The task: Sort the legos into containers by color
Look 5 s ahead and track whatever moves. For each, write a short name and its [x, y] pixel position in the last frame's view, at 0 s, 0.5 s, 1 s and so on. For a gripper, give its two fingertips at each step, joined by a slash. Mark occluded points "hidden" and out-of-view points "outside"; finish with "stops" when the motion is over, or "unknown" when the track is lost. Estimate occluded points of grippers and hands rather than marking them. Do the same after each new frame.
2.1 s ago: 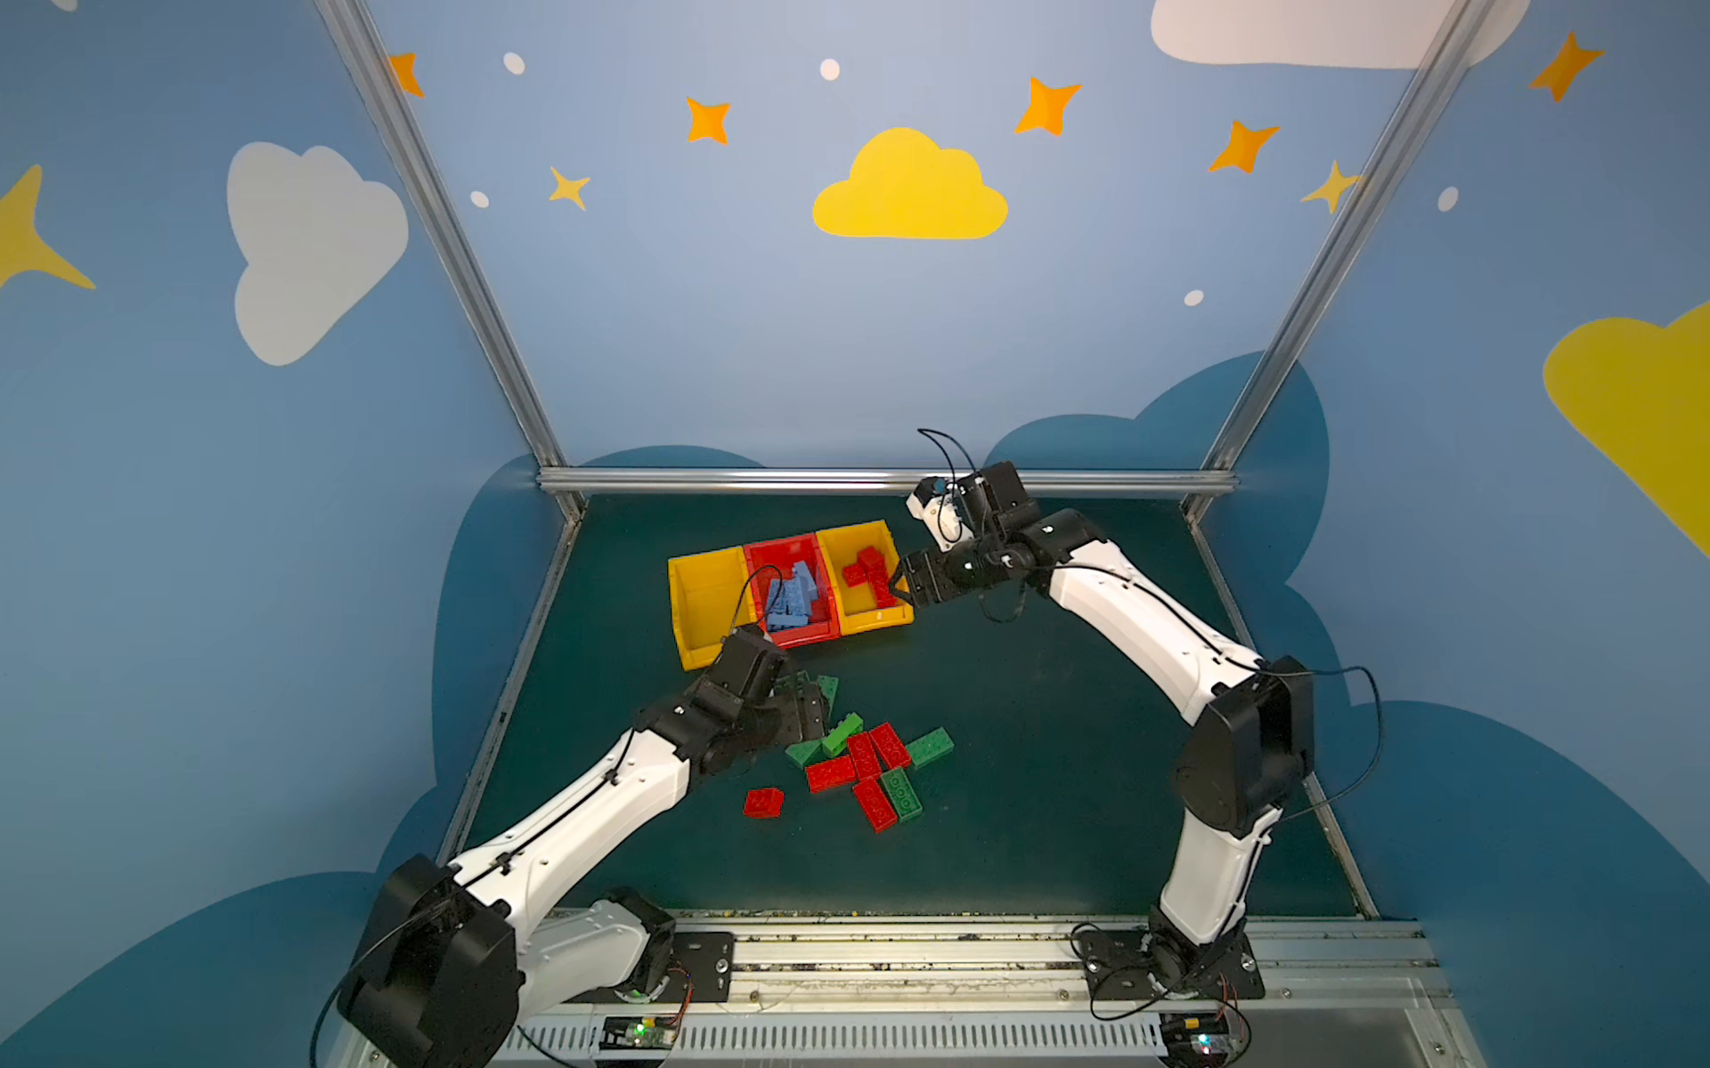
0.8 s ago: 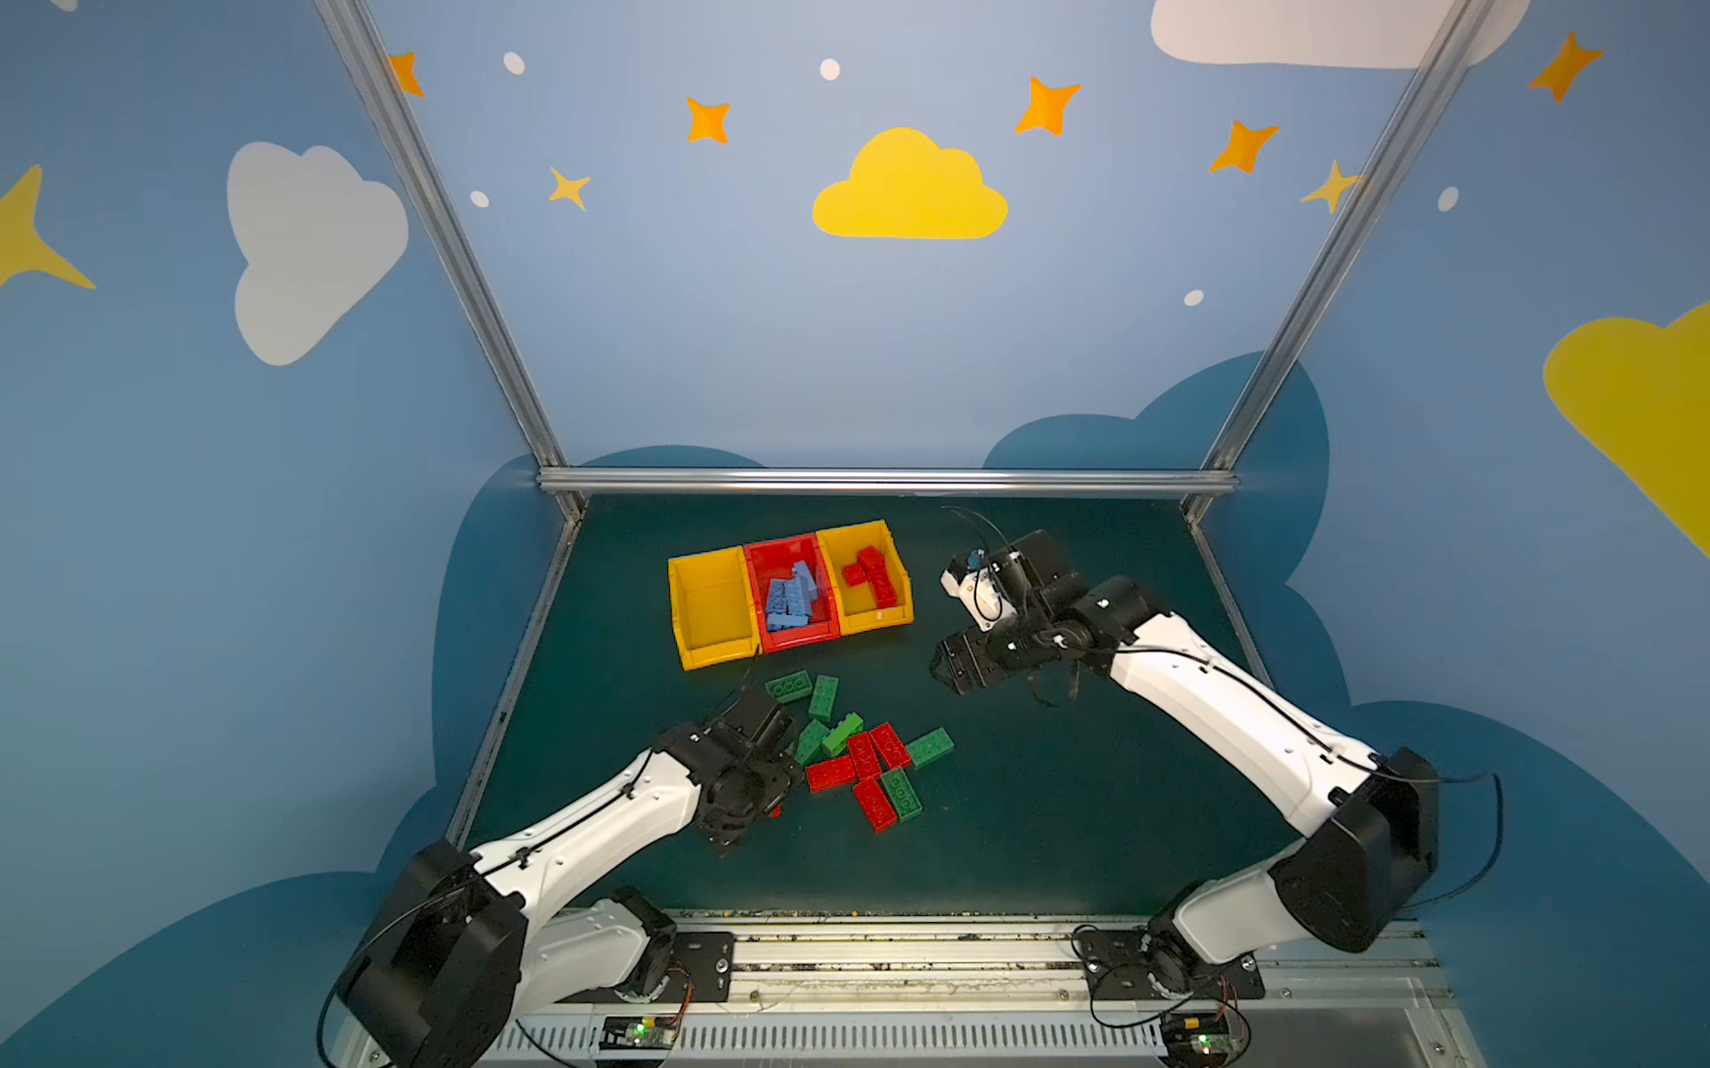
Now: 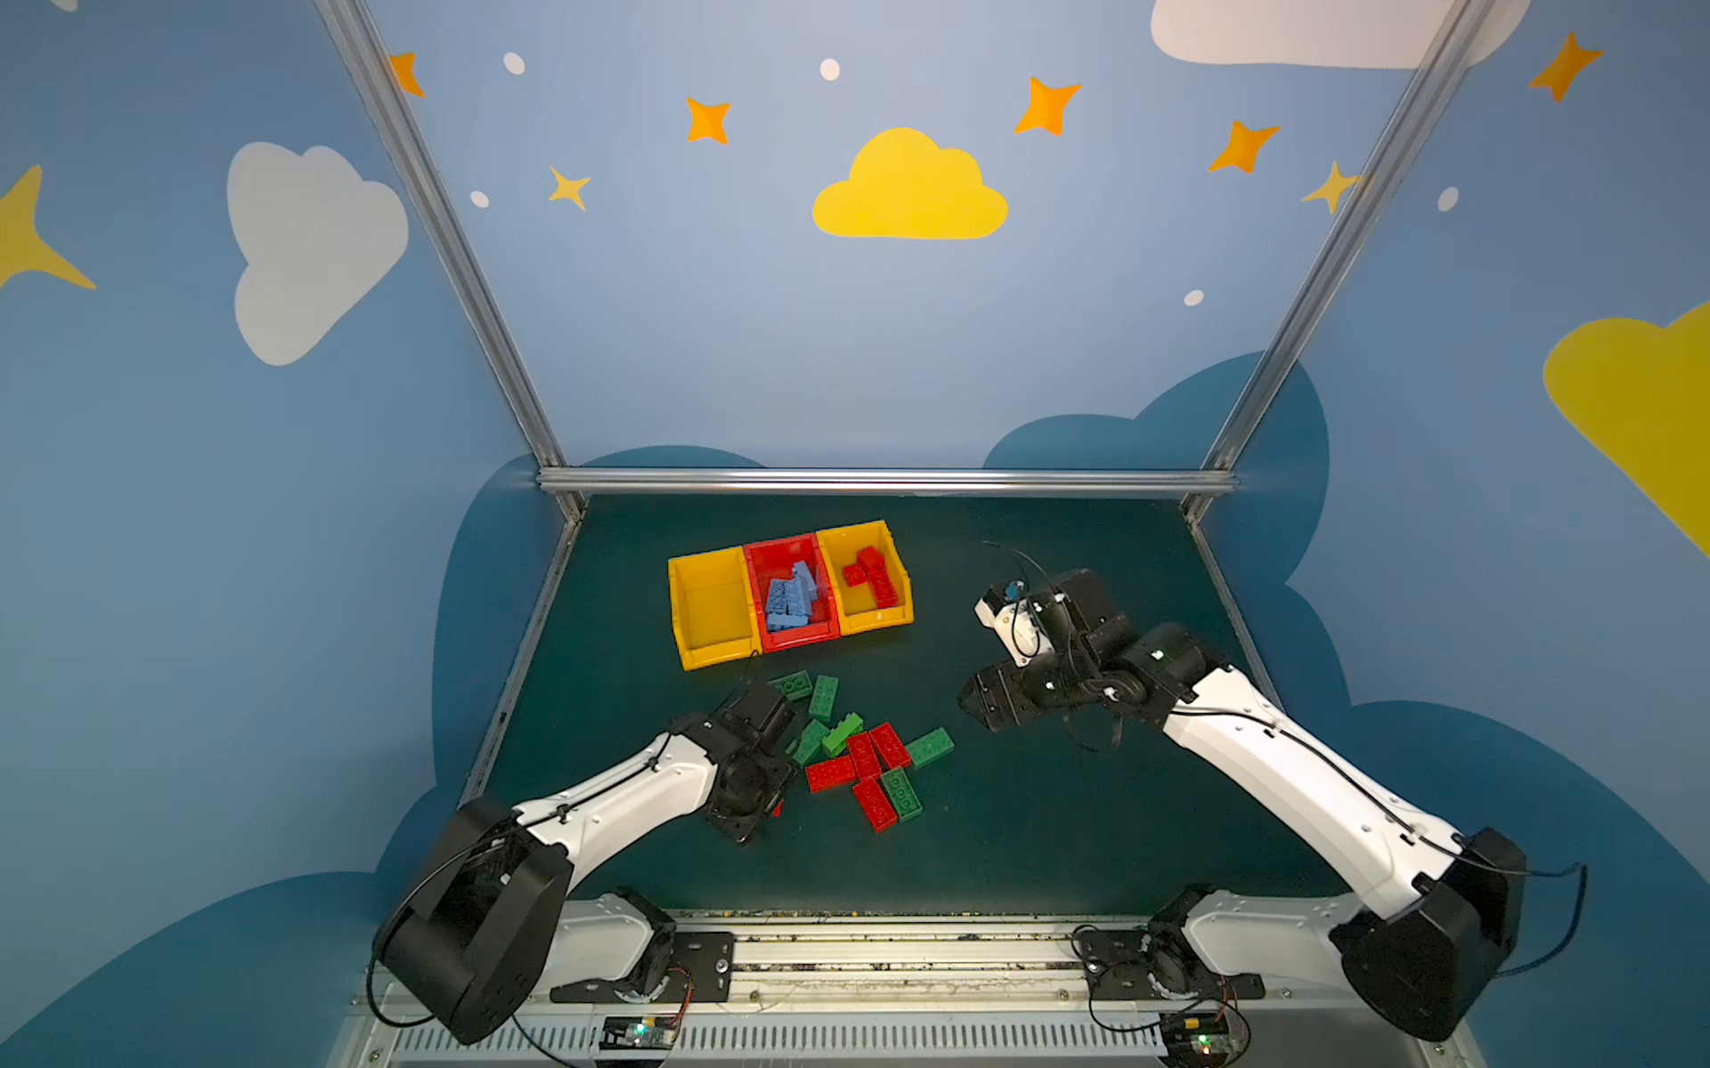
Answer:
small red brick: [764, 801] [759, 806] [796, 686] hidden [855, 596] stops
left gripper: [745, 833]/[783, 798] [743, 828]/[775, 798] [780, 697]/[818, 676] [844, 577]/[879, 557] [845, 581]/[886, 554] [843, 625]/[865, 594] [819, 776]/[836, 740] [832, 785]/[861, 753] [823, 787]/[867, 765] [814, 794]/[853, 779] [809, 793]/[847, 785]
right gripper: [959, 692]/[975, 726] [959, 692]/[975, 726] [967, 689]/[981, 724] [1007, 695]/[1016, 733] [1033, 702]/[1036, 742] [1012, 712]/[1016, 750] [975, 710]/[986, 748] [979, 714]/[992, 752] [1004, 730]/[1015, 770] stops

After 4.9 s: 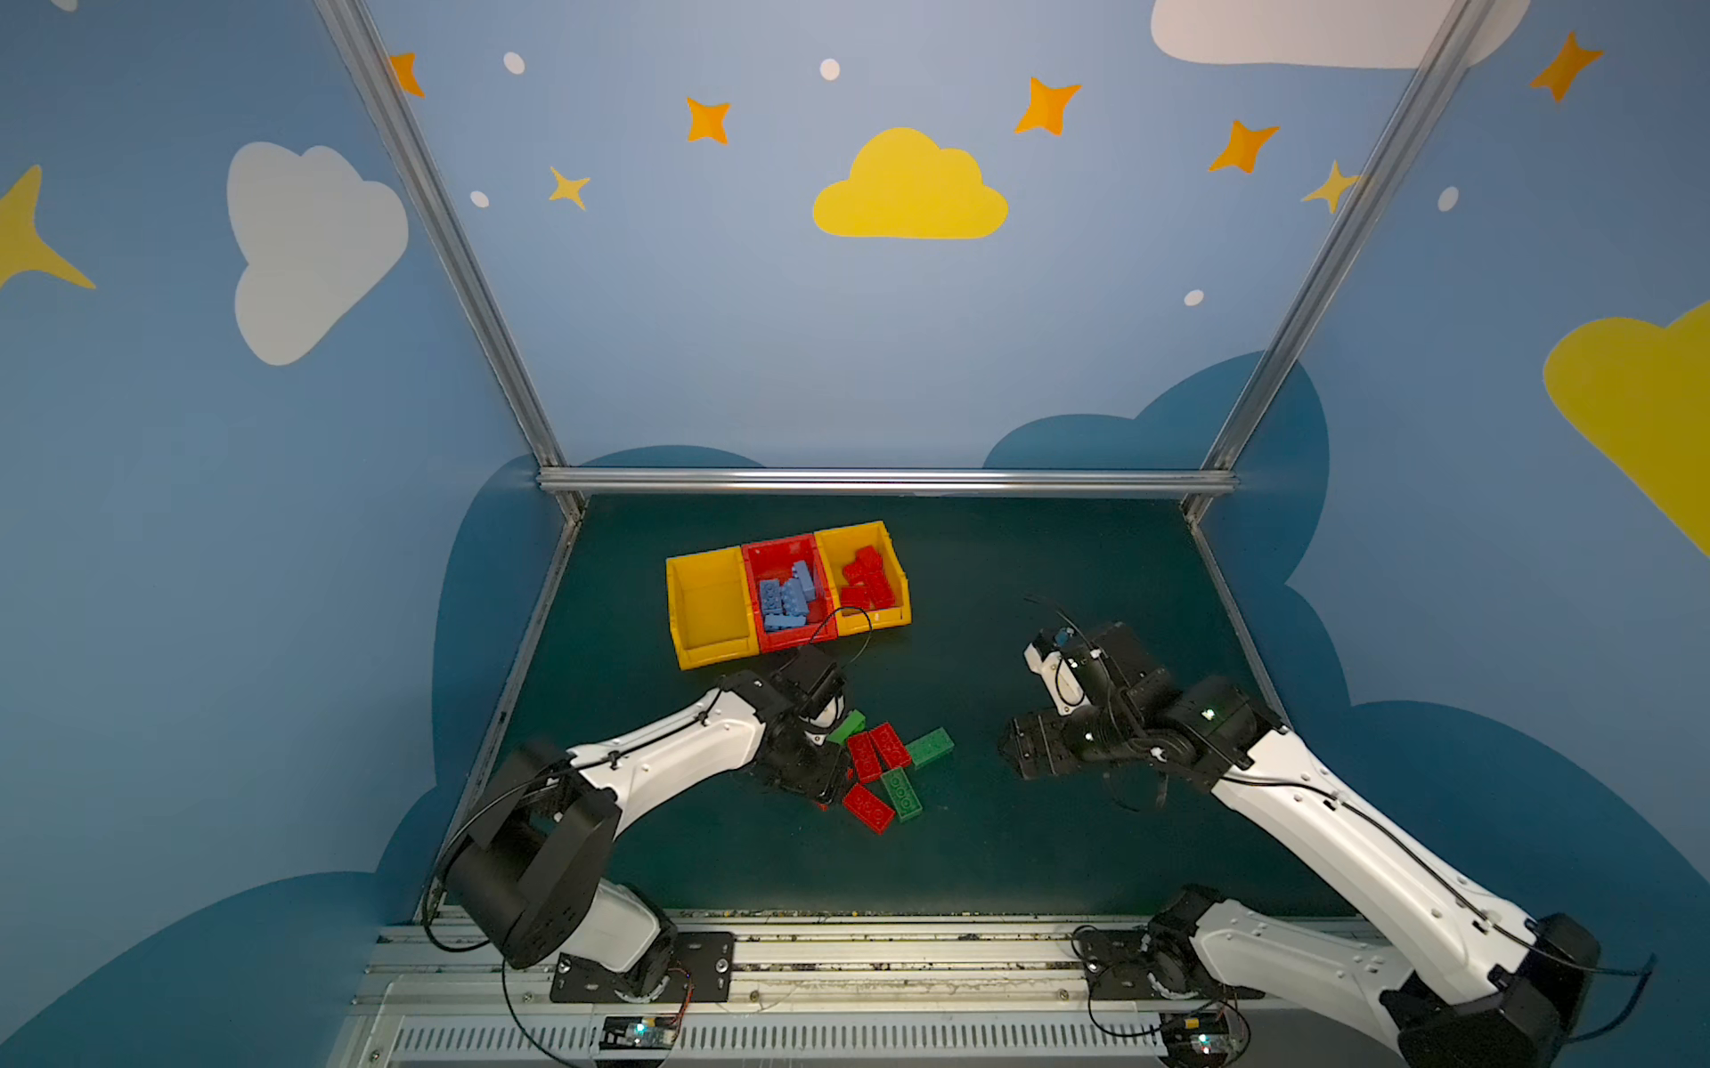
long red brick: [828, 782] [828, 782] [826, 782] [824, 784] hidden [852, 569] stops
left gripper: [810, 793]/[847, 785] [807, 795]/[845, 787] [807, 794]/[844, 790] [805, 789]/[842, 788] [815, 711]/[850, 709] [830, 595]/[863, 591] [827, 574]/[874, 564] [824, 688]/[873, 668] [828, 769]/[880, 748] [837, 809]/[895, 794] [841, 819]/[887, 812]
right gripper: [1002, 734]/[1015, 774] [1006, 734]/[1020, 774] [1009, 736]/[1023, 776] [1014, 737]/[1025, 777] [1017, 735]/[1028, 775] [1033, 726]/[1039, 766] [1047, 721]/[1051, 764] [1036, 732]/[1042, 773] [1030, 745]/[1040, 785] [1031, 758]/[1046, 798] [1031, 761]/[1047, 801]

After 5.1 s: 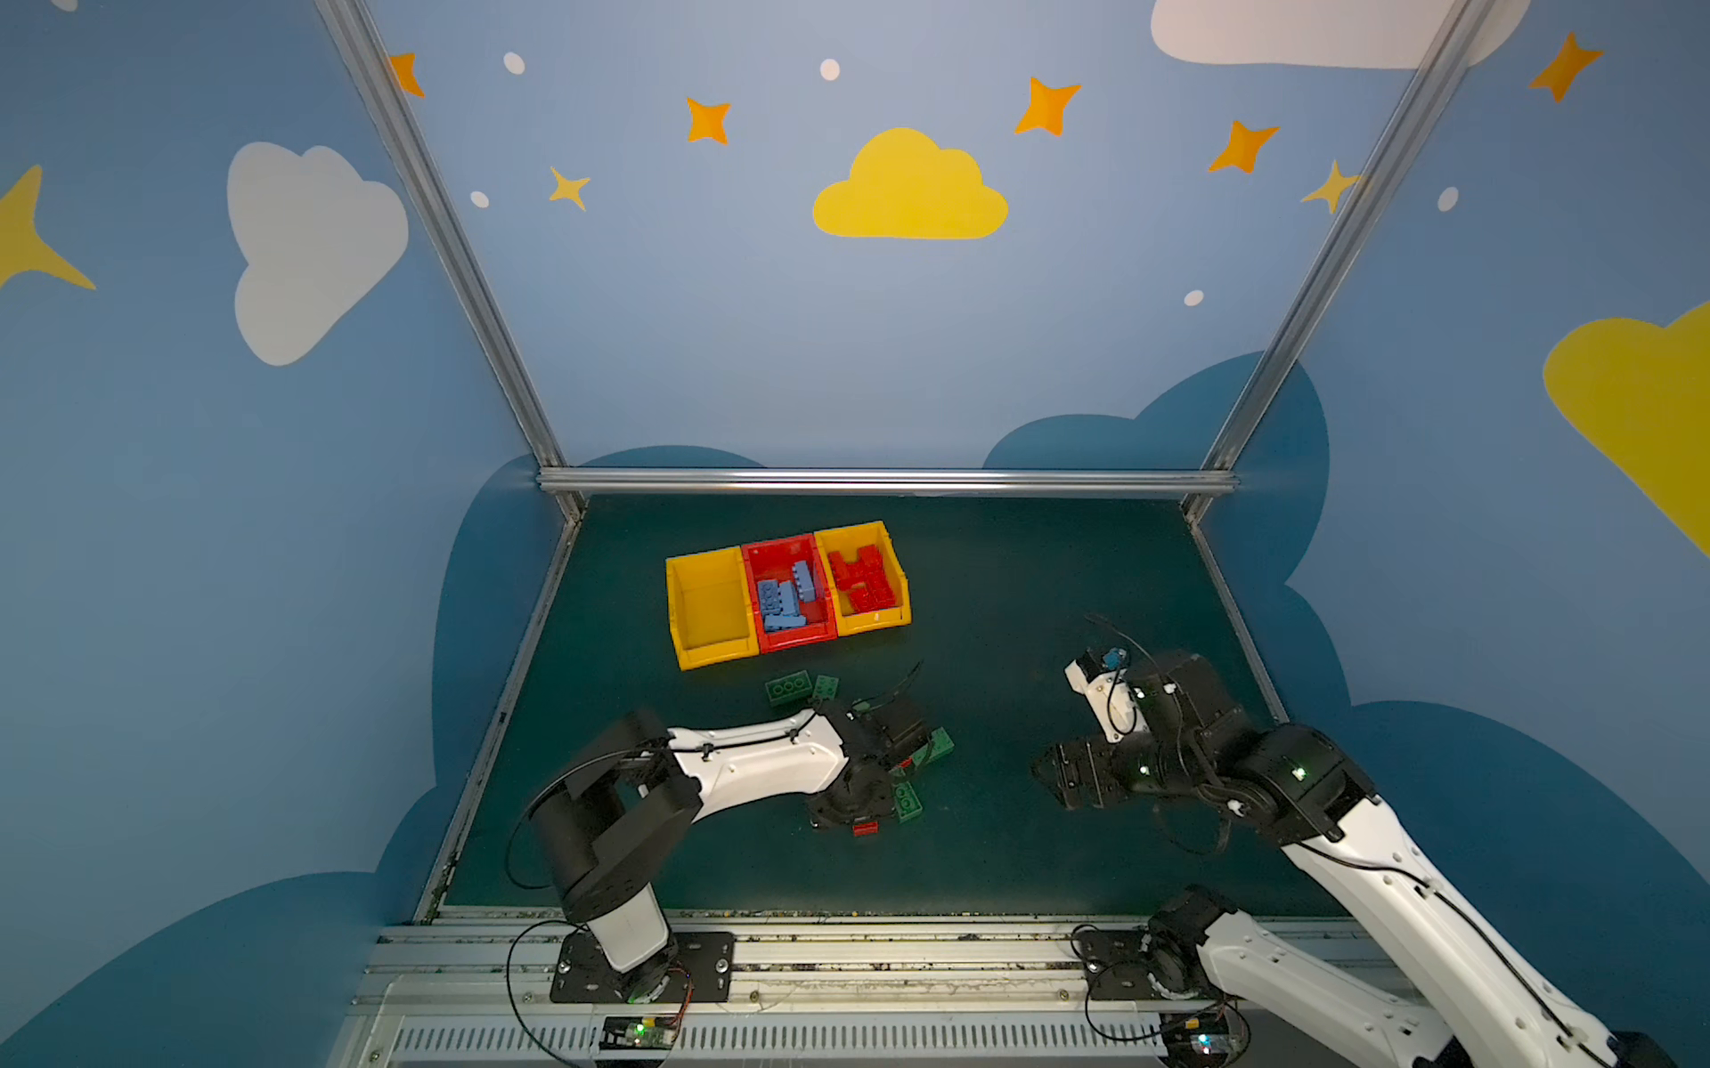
long red brick: [866, 809] [844, 812] hidden [860, 574] stops
left gripper: [842, 820]/[884, 814] [826, 820]/[863, 817] [833, 675]/[868, 667] [839, 572]/[873, 564] [826, 566]/[872, 547] [828, 650]/[874, 627] [833, 754]/[883, 734] [839, 764]/[891, 749] [839, 764]/[888, 750] [835, 767]/[880, 756] [830, 772]/[870, 764]
right gripper: [1031, 761]/[1047, 801] [1029, 761]/[1045, 801] [1030, 745]/[1043, 785] [1031, 725]/[1040, 765] [1029, 709]/[1033, 750] [1013, 711]/[1021, 750] [1002, 723]/[1014, 761] [1015, 731]/[1027, 771] stops

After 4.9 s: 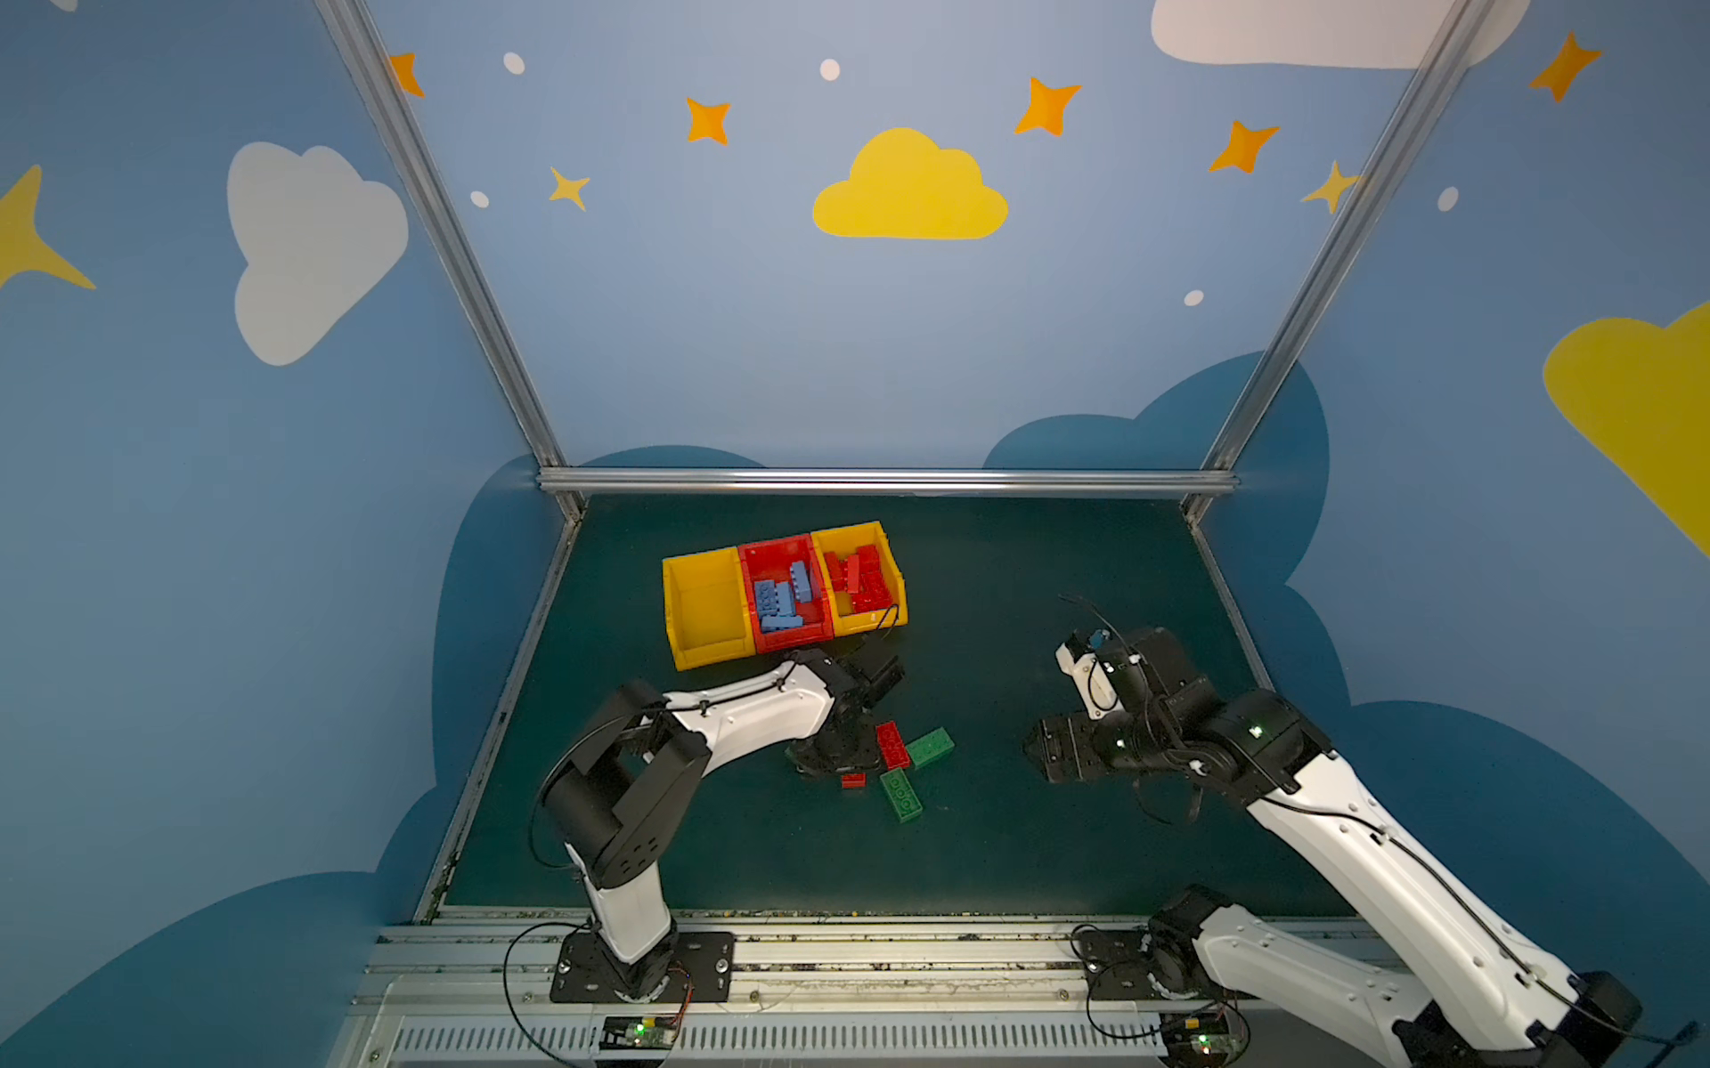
long red brick: [852, 764] [848, 764] [856, 724] hidden [850, 569] stops
long red brick: [890, 745] [890, 745] [890, 745] [890, 745] [890, 745] [890, 745] [890, 745] [890, 745] [892, 745] [884, 627] [873, 601]
left gripper: [831, 772]/[871, 764] [826, 772]/[866, 764] [837, 735]/[875, 727] [824, 611]/[859, 603] [834, 566]/[872, 554] [829, 567]/[872, 544] [765, 628]/[756, 588] [729, 710]/[713, 670] [729, 705]/[713, 670] [732, 662]/[716, 627] [732, 652]/[716, 617]
right gripper: [1026, 737]/[1037, 777] [1026, 737]/[1037, 777] [1017, 730]/[1030, 770] [1013, 719]/[1023, 757] [1015, 696]/[1021, 736] [969, 686]/[978, 723] [891, 718]/[916, 742] [871, 742]/[916, 742] [874, 745]/[911, 737] [866, 630]/[903, 622] [852, 597]/[887, 598]

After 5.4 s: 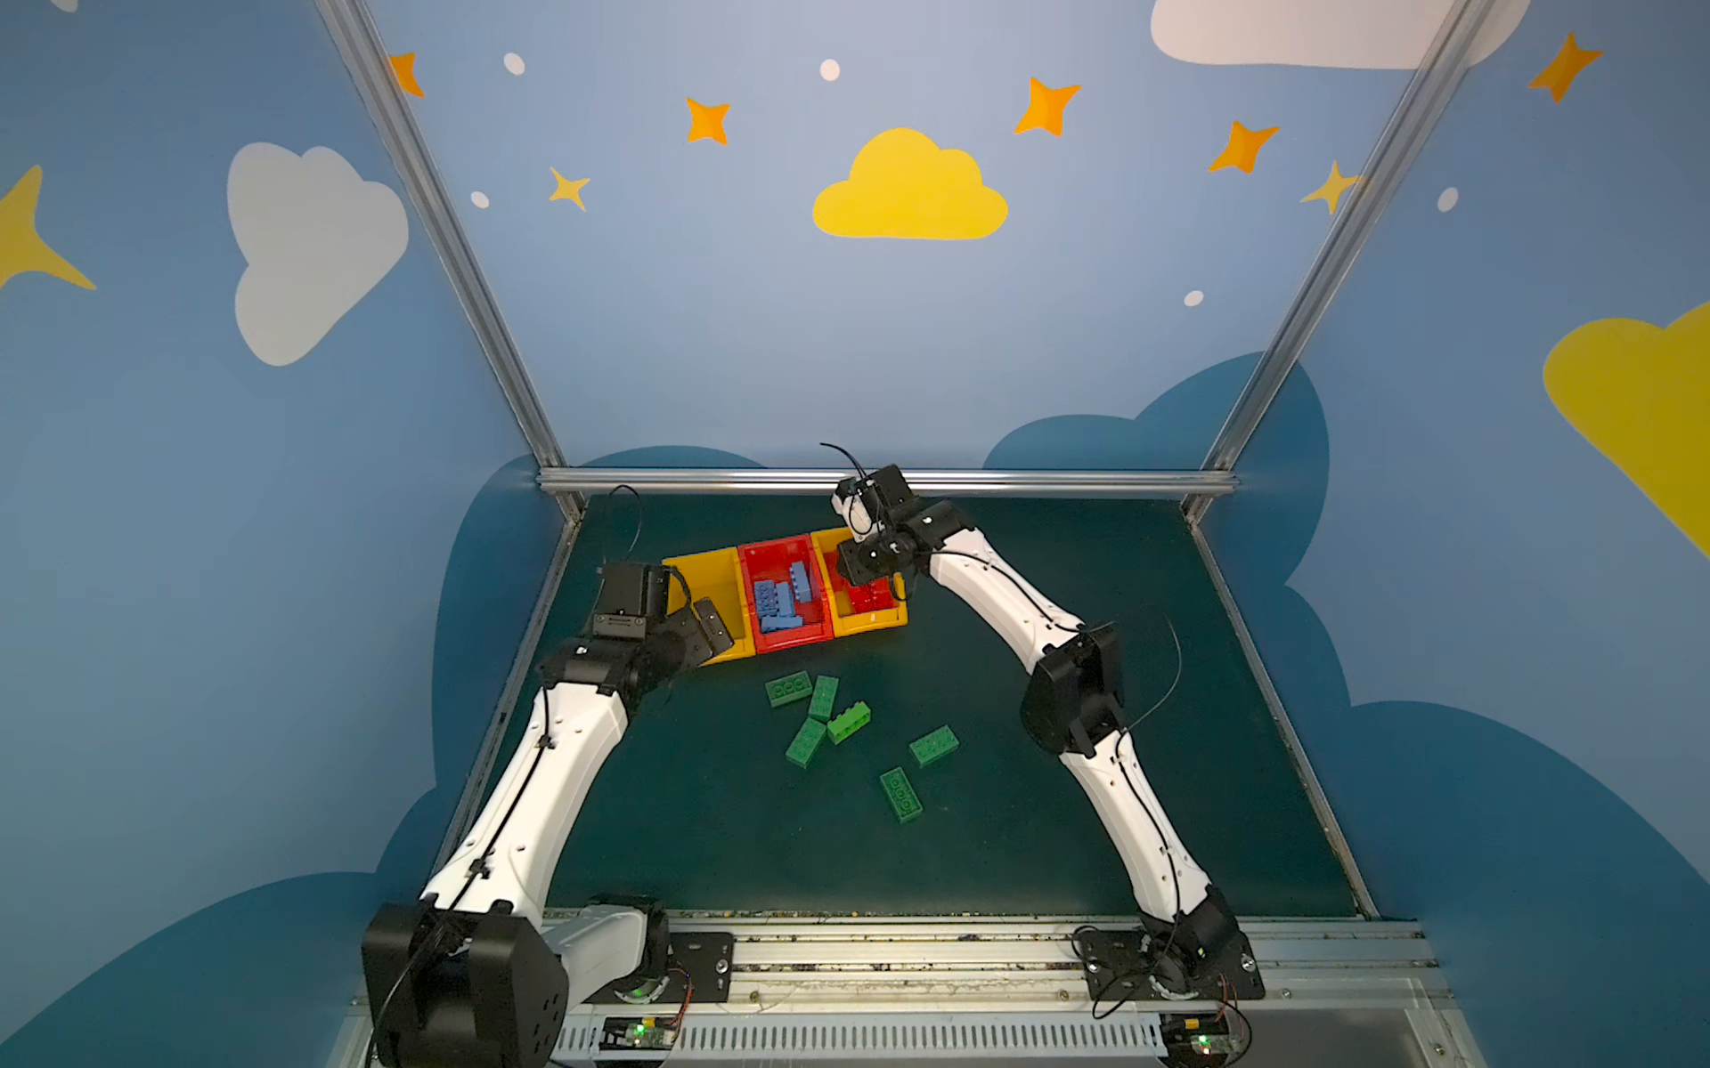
dark green brick: [788, 686] [788, 686] [788, 686] [788, 687] [786, 688] [783, 692] [778, 700] [728, 637] [713, 614] [713, 604] [713, 595]
left gripper: [732, 643]/[716, 609] [735, 643]/[719, 609] [788, 700]/[783, 662] [790, 705]/[808, 674] [771, 695]/[813, 681] [764, 694]/[804, 692] [759, 700]/[796, 700] [713, 641]/[750, 633] [700, 609]/[740, 598] [746, 635]/[790, 622] [790, 667]/[838, 651]
right gripper: [842, 571]/[874, 579] [834, 558]/[852, 587] [890, 587]/[906, 619] [948, 663]/[966, 701] [987, 668]/[1001, 706] [1007, 670]/[1021, 708] [1015, 678]/[1029, 718] [1004, 664]/[1017, 704] [999, 649]/[1010, 686] [1008, 665]/[1020, 704] [1017, 683]/[1030, 723]

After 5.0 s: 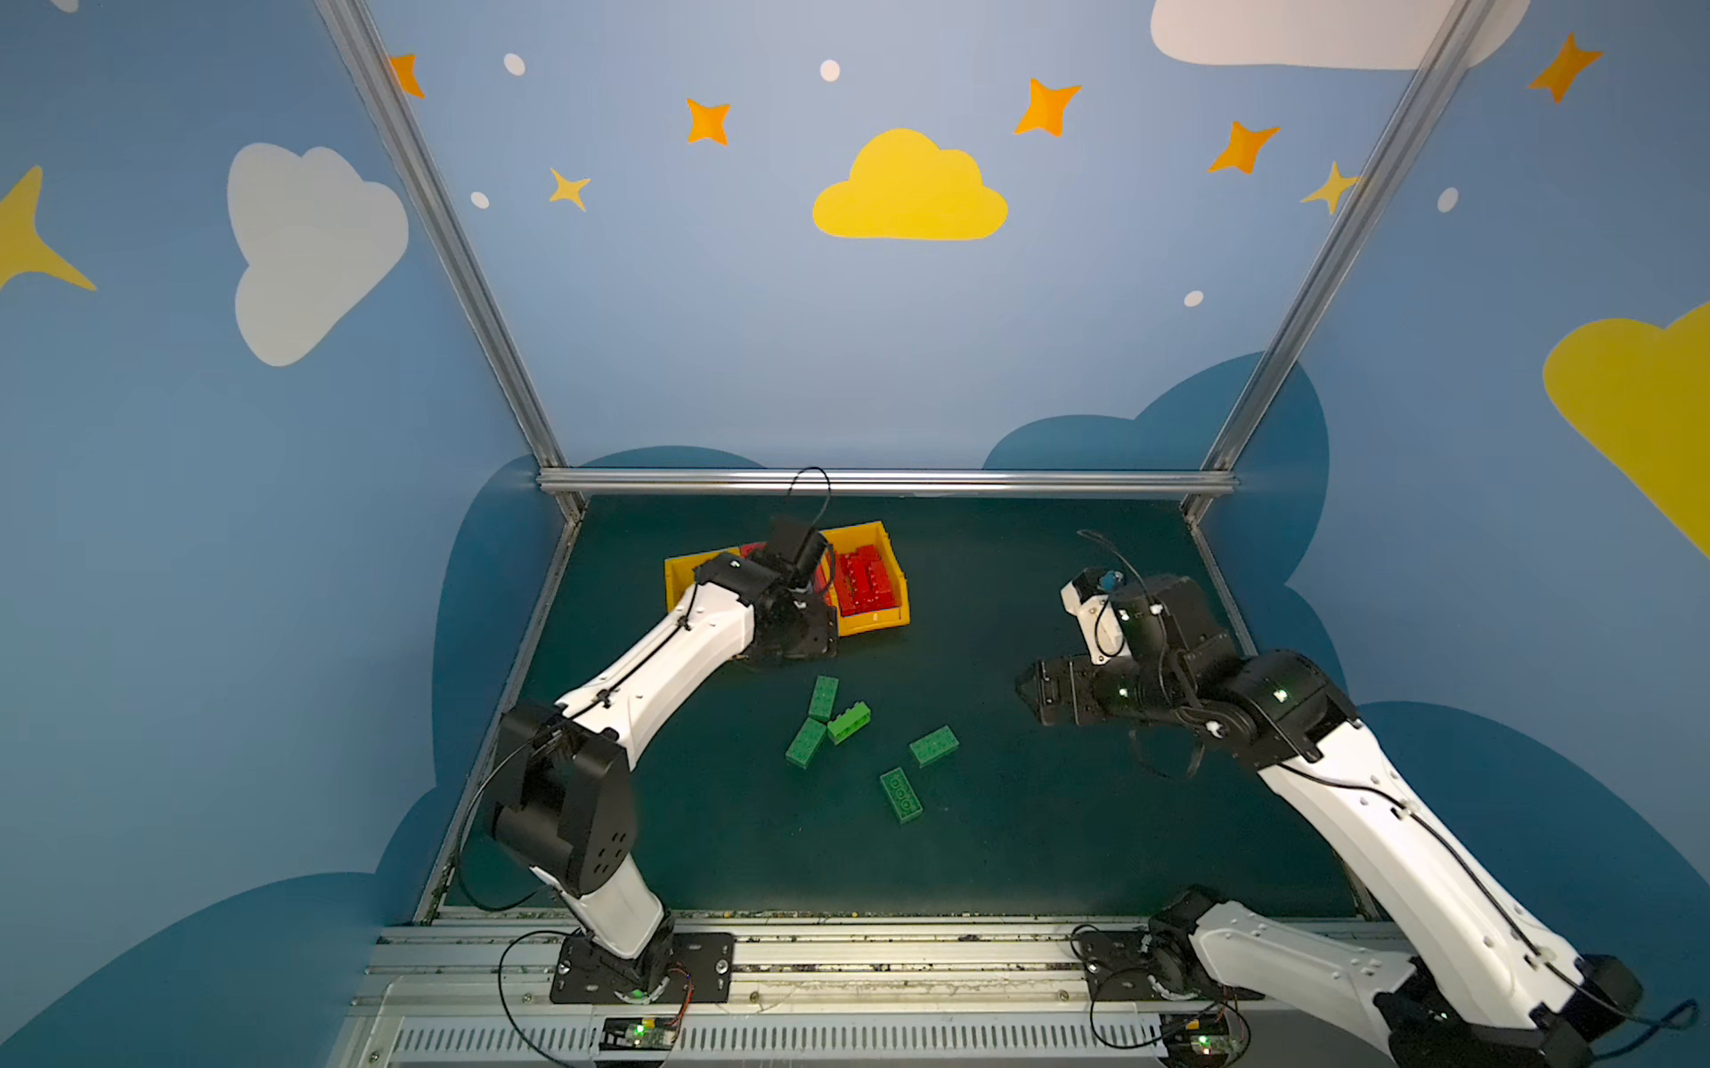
dark green brick: [823, 697] [823, 697] [823, 697] [813, 687] [783, 655] [730, 625] [707, 623] stops
left gripper: [788, 659]/[836, 643] [800, 696]/[848, 687] [803, 703]/[845, 699] [795, 691]/[832, 691] [767, 659]/[804, 657] [713, 627]/[750, 621] [690, 610]/[737, 594] [705, 626]/[752, 605] [737, 682]/[781, 664] [773, 750]/[816, 736] [785, 756]/[823, 750]
right gripper: [1015, 681]/[1029, 721] [1028, 704]/[1041, 746] [1036, 718]/[1049, 760] [1022, 706]/[1034, 746] [977, 671]/[992, 709] [894, 626]/[912, 660] [859, 608]/[880, 640] [901, 641]/[918, 675] [947, 682]/[963, 719] [988, 721]/[1004, 761] [989, 722]/[1005, 762]

